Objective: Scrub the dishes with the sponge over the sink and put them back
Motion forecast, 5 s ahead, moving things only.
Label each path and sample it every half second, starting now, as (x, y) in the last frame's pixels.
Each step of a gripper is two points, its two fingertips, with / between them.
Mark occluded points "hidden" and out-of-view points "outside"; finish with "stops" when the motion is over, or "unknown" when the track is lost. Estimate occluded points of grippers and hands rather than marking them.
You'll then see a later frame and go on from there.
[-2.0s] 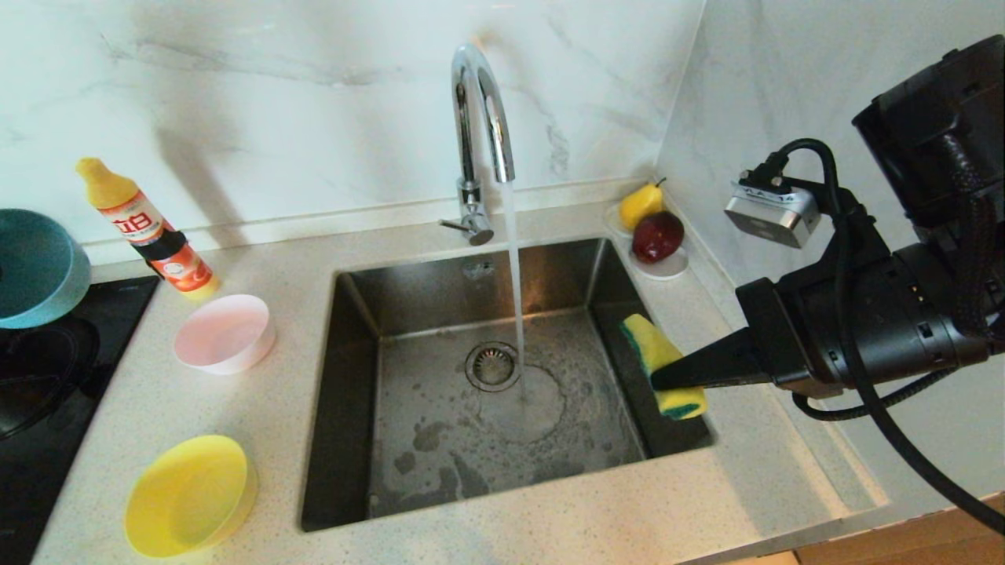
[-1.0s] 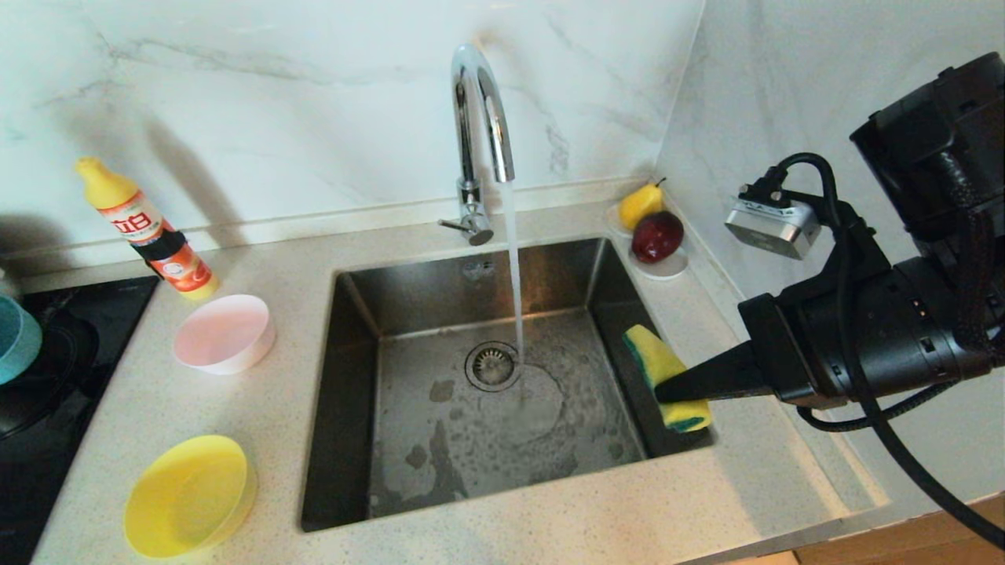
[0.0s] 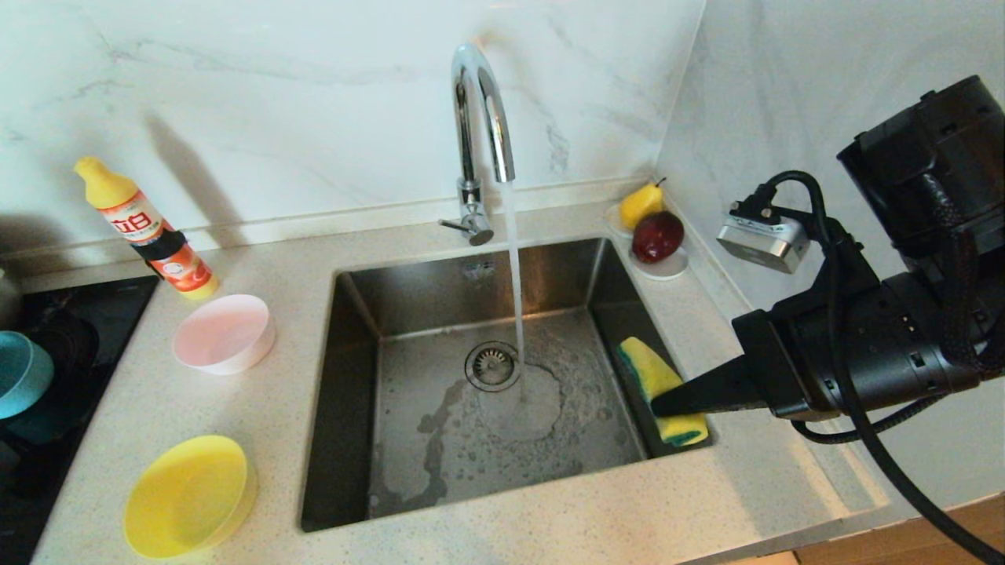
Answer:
pink bowl: (225, 334) (225, 334) (225, 334) (225, 334) (225, 334) (225, 334) (225, 334) (225, 334) (225, 334) (225, 334) (206, 344)
yellow and green sponge: (663, 392) (658, 395) (661, 392) (668, 388) (665, 386) (671, 389) (674, 387) (680, 387) (688, 389) stops
robot's left gripper: outside outside outside outside (83, 348)/(99, 339) (93, 370)/(154, 336) (106, 392)/(179, 349) (124, 400)/(201, 354) (136, 406)/(212, 359) (138, 411)/(214, 365) (161, 388)/(182, 375)
robot's right gripper: (654, 416)/(655, 416) (651, 417)/(652, 417) (652, 416)/(654, 416) (658, 412)/(659, 412) (656, 408)/(657, 408) (660, 412)/(661, 412) (665, 409)/(666, 409) (671, 417)/(672, 417) (681, 413)/(682, 413) stops

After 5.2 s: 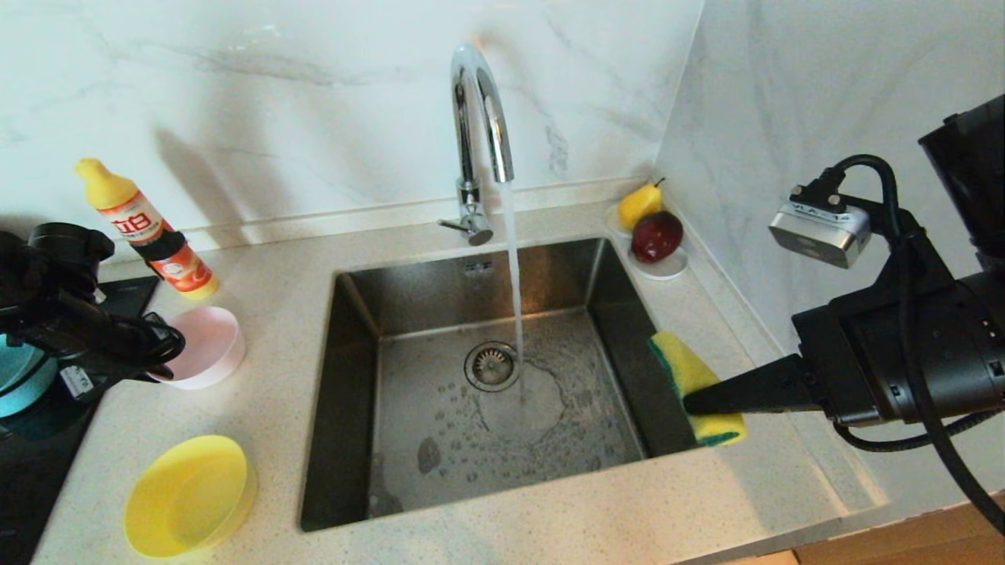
pink bowl: (196, 348) (170, 337) (147, 272) (195, 231) (314, 246) (419, 273) (470, 295) (496, 305) (509, 315) (506, 318) (486, 314)
robot's left gripper: (161, 379)/(162, 378) (131, 365)/(133, 364) (95, 302)/(96, 301) (155, 252)/(156, 251) (281, 272)/(283, 271) (390, 292)/(391, 292) (438, 310)/(439, 309) (458, 317)/(459, 316) (472, 328)/(473, 328) (470, 330)/(471, 330) (450, 334)/(451, 333)
robot's right gripper: (687, 413)/(688, 413) (685, 411)/(686, 411) (685, 416)/(686, 416) (683, 416)/(684, 416) (683, 414)/(684, 415) (682, 417)/(683, 417) (686, 415)/(687, 416) (698, 416)/(699, 416) (705, 420)/(706, 420) stops

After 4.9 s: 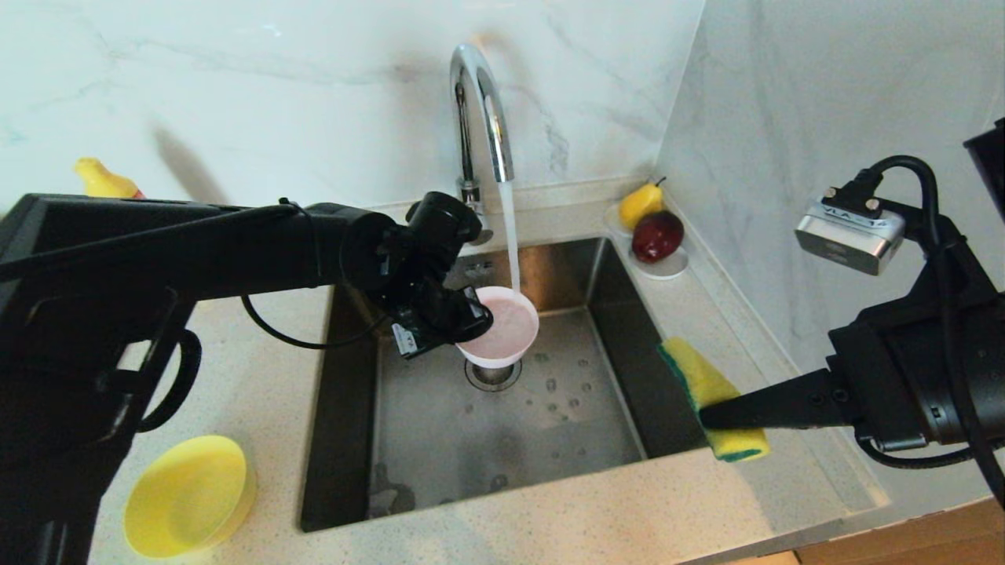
pink bowl: (495, 326) (429, 232) (385, 191) (339, 92) (304, 66) (337, 189) (407, 261) (476, 325) (505, 327) (498, 330) (502, 335)
yellow and green sponge: (711, 400) (714, 399) (710, 401) (702, 405) (697, 407) (697, 396) (650, 426) (599, 457) (545, 448) (524, 397) (513, 369)
robot's left gripper: (456, 339)/(457, 339) (386, 248)/(387, 248) (343, 200)/(344, 200) (291, 86)/(292, 86) (251, 44)/(253, 44) (297, 180)/(299, 180) (356, 315)/(357, 315) (424, 311)/(426, 311) (452, 308)/(453, 309) (444, 310)/(445, 310) (451, 315)/(453, 316)
robot's right gripper: (704, 426)/(705, 426) (706, 425)/(707, 425) (702, 427)/(703, 427) (693, 431)/(694, 431) (689, 436)/(690, 436) (689, 424)/(690, 424) (654, 444)/(655, 443) (586, 506)/(587, 504) (525, 487)/(526, 486) (507, 428)/(509, 428) (494, 396)/(496, 396)

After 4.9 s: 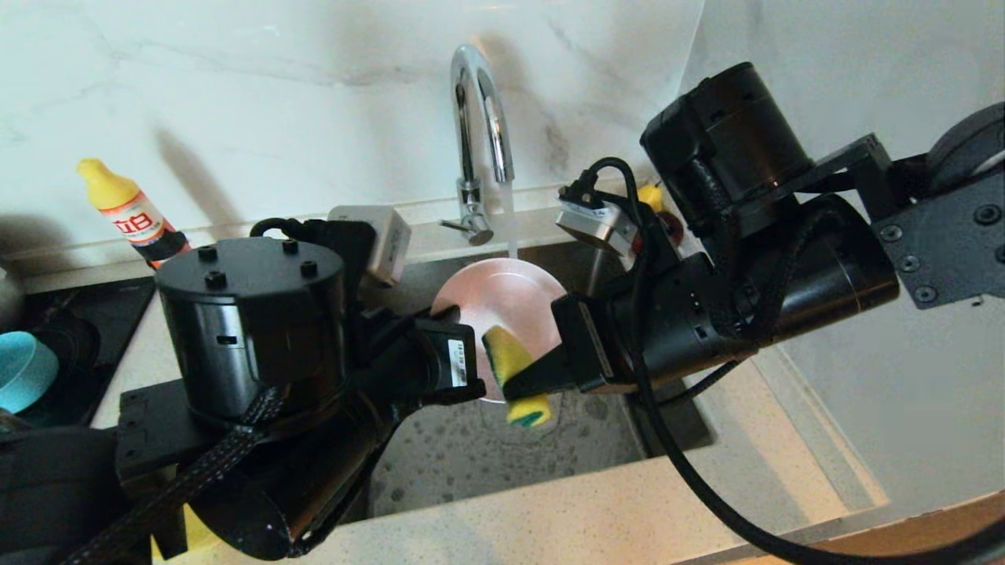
pink bowl: (499, 331) (510, 346) (510, 352) (506, 348) (499, 334) (495, 315) (495, 308) (494, 309) (493, 311) (491, 318) (490, 335)
yellow and green sponge: (517, 377) (503, 349) (515, 315) (539, 316) (549, 327) (530, 360) (500, 392) (504, 380) (522, 352) (541, 322) (536, 306)
robot's left gripper: (448, 310)/(450, 310) (455, 322)/(457, 322) (454, 329)/(456, 329) (452, 328)/(454, 328) (442, 312)/(443, 312) (438, 295)/(439, 295) (437, 288)/(438, 288) (438, 294)/(440, 294) (436, 293)/(438, 293) (435, 298)/(437, 298) (437, 317)/(439, 318)
robot's right gripper: (497, 402)/(499, 402) (483, 374)/(485, 374) (500, 317)/(501, 318) (538, 319)/(540, 320) (550, 350)/(552, 350) (528, 383)/(530, 383) (482, 429)/(484, 429) (463, 428)/(465, 427) (516, 379)/(518, 380) (538, 341)/(540, 342) (535, 307)/(536, 307)

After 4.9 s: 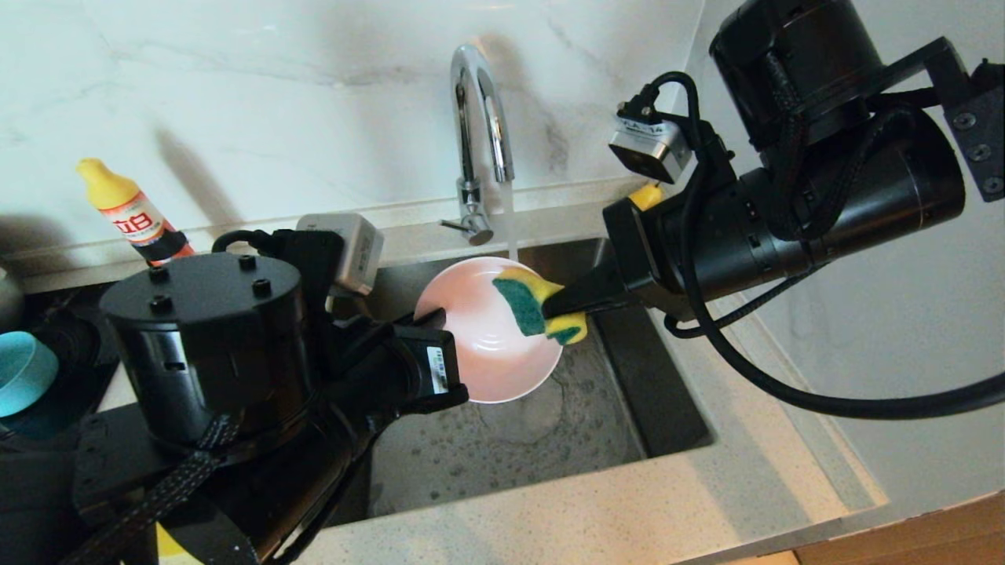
pink bowl: (488, 330) (494, 350) (495, 353) (490, 341) (475, 336) (468, 340) (478, 341) (493, 335) (502, 334) (503, 340) (505, 344)
yellow and green sponge: (540, 304) (524, 312) (515, 324) (554, 320) (613, 294) (660, 294) (675, 316) (680, 332) (681, 342) stops
robot's left gripper: (434, 313)/(436, 313) (440, 329)/(442, 329) (443, 331)/(444, 331) (436, 319)/(438, 319) (422, 318)/(424, 318) (428, 341)/(429, 341) (428, 354)/(429, 353) (456, 347)/(457, 346) (466, 343)/(467, 342) (463, 354)/(464, 354) (466, 361)/(467, 360)
robot's right gripper: (539, 316)/(540, 316) (519, 311)/(520, 311) (496, 340)/(497, 340) (550, 357)/(551, 357) (607, 306)/(609, 307) (655, 310)/(656, 311) (664, 329)/(665, 330) (670, 350)/(671, 351) (676, 369)/(677, 369) stops

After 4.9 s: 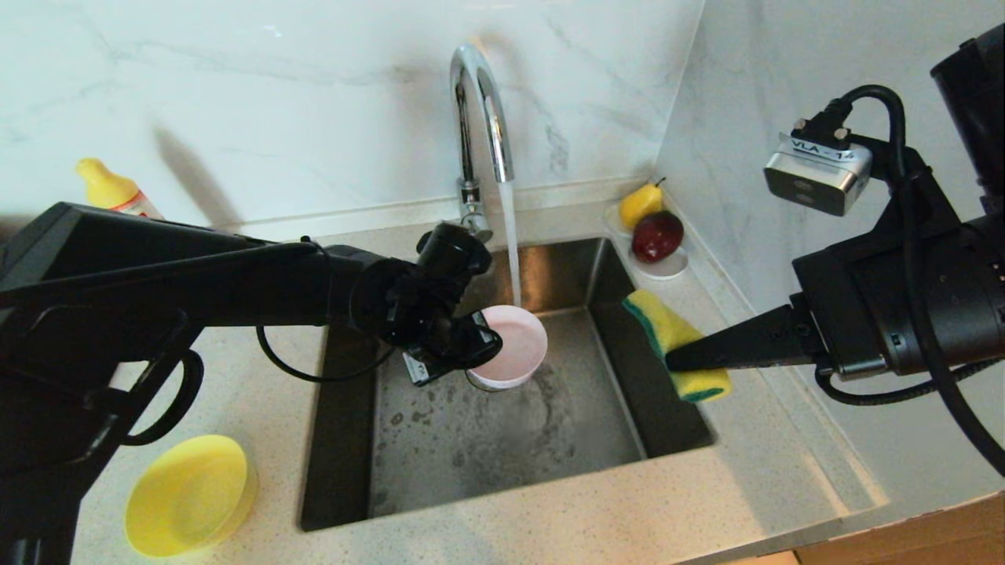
pink bowl: (504, 347) (508, 337) (502, 340) (445, 308) (416, 237) (395, 178) (373, 125) (365, 156) (323, 221) (181, 236) (121, 296)
yellow and green sponge: (677, 347) (677, 355) (678, 356) (675, 345) (667, 354) (664, 362) (664, 367) (666, 366) (670, 363) (673, 364) (675, 371)
robot's left gripper: (467, 361)/(468, 360) (470, 352)/(471, 351) (469, 354)/(470, 353) (400, 327)/(401, 327) (373, 244)/(374, 243) (350, 160)/(351, 160) (322, 108)/(324, 108) (320, 134)/(321, 134) (299, 218)/(300, 218) (117, 270)/(118, 269) (74, 335)/(75, 334)
robot's right gripper: (669, 368)/(670, 369) (669, 376)/(670, 376) (670, 380)/(671, 380) (666, 365)/(667, 366) (658, 376)/(659, 376) (656, 386)/(658, 387) (656, 391)/(658, 391) (657, 392)/(658, 392) (662, 386)/(663, 386) stops

